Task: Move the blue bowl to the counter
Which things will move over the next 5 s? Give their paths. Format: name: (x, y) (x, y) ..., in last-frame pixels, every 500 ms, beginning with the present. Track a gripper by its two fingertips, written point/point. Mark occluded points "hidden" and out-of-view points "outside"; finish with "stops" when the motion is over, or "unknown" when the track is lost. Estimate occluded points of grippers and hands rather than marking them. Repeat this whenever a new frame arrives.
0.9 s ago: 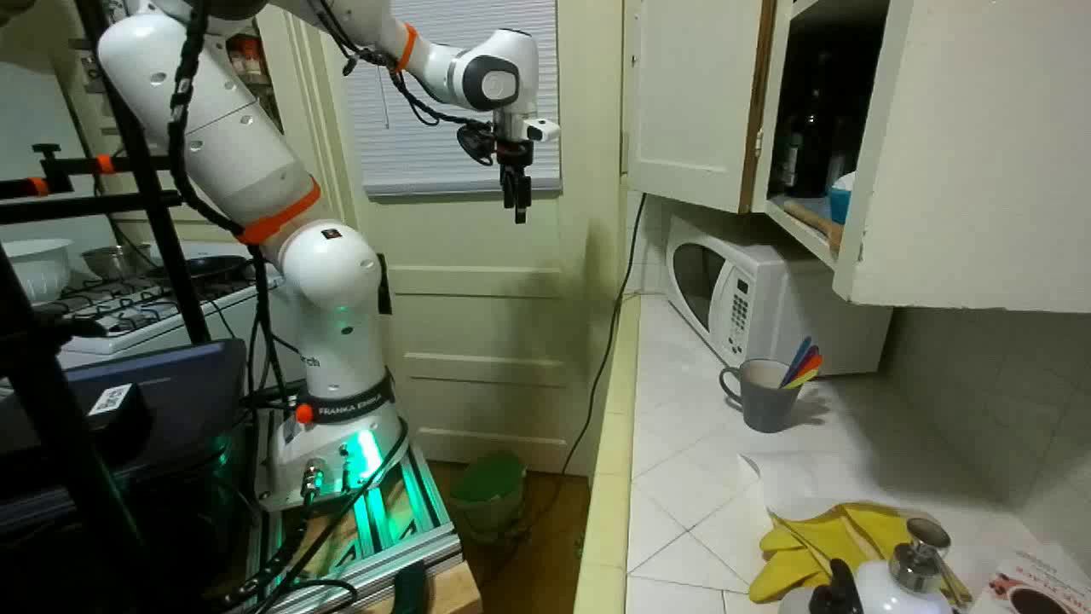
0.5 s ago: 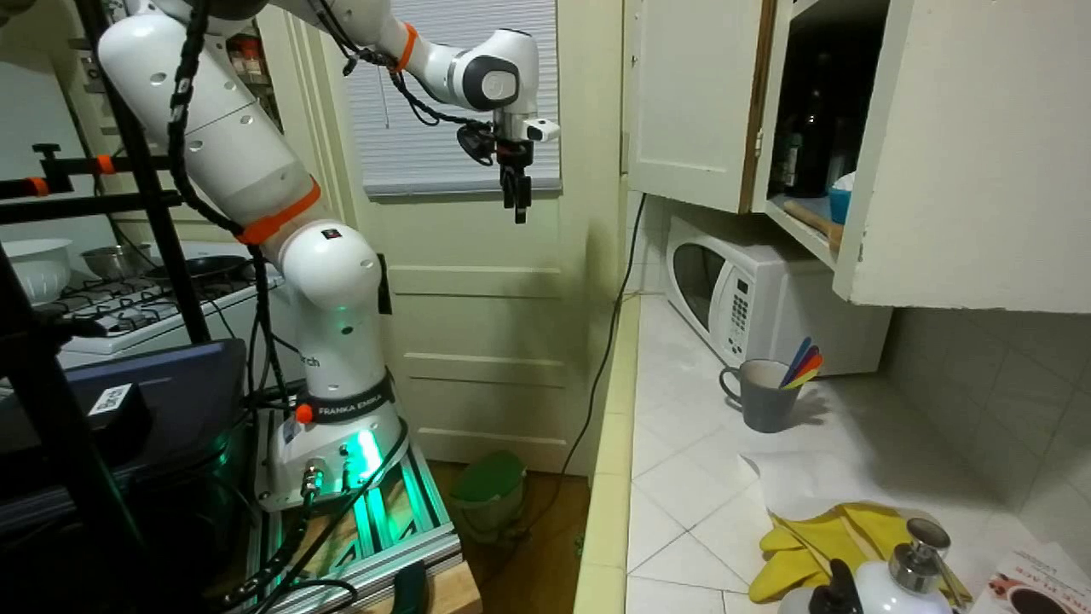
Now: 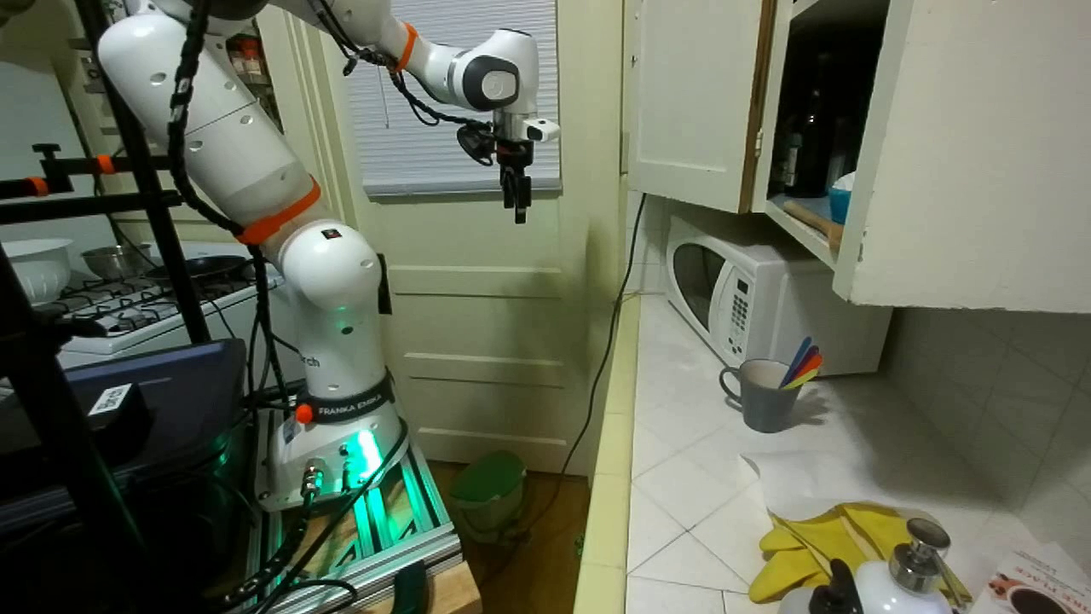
gripper: (521, 223)/(510, 209) (537, 214)/(533, 199) (565, 211)/(575, 194) (586, 224)/(611, 204) (597, 219)/(633, 197) (682, 217)/(732, 188) (735, 197)/(794, 163) (758, 195)/(819, 155) (785, 195)/(837, 154) (807, 199)/(849, 167) (809, 208)/(855, 174)

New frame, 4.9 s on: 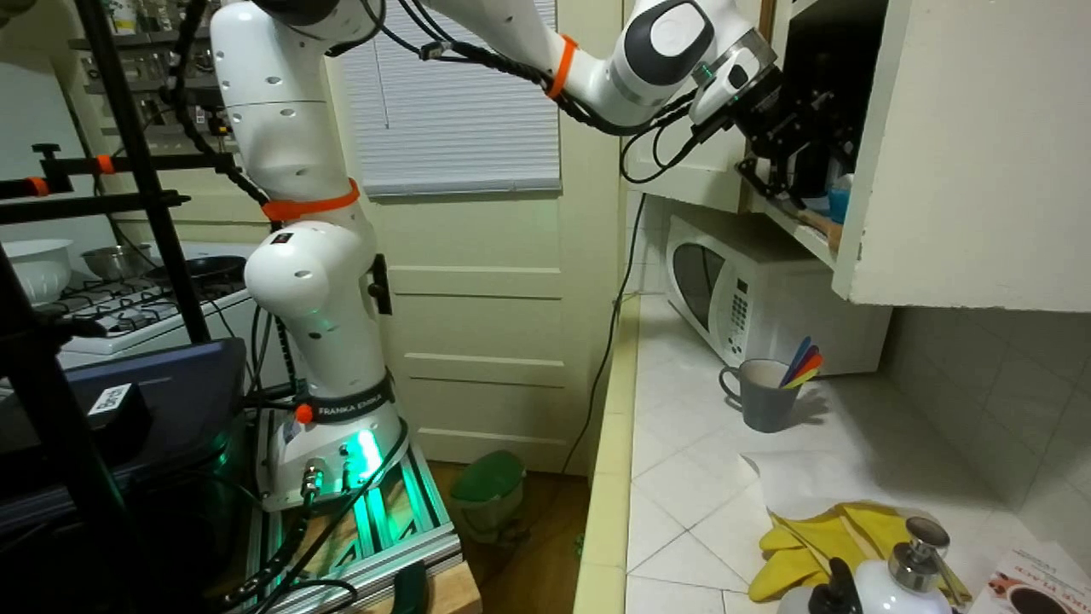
blue bowl with coffee filters: (863, 205) (863, 205) (859, 202) (829, 183) (799, 164) (754, 153) (649, 196) (604, 291) (620, 374) (655, 427) (682, 467)
gripper: (806, 207)/(853, 172) (825, 209)/(866, 179) (837, 197)/(857, 183) (843, 191)/(845, 190) (820, 160)/(822, 158) (720, 164)/(721, 162) (603, 190)/(604, 190) (561, 281)/(563, 281) (579, 371)/(581, 371) (614, 412)/(616, 412) (646, 434)/(648, 435)

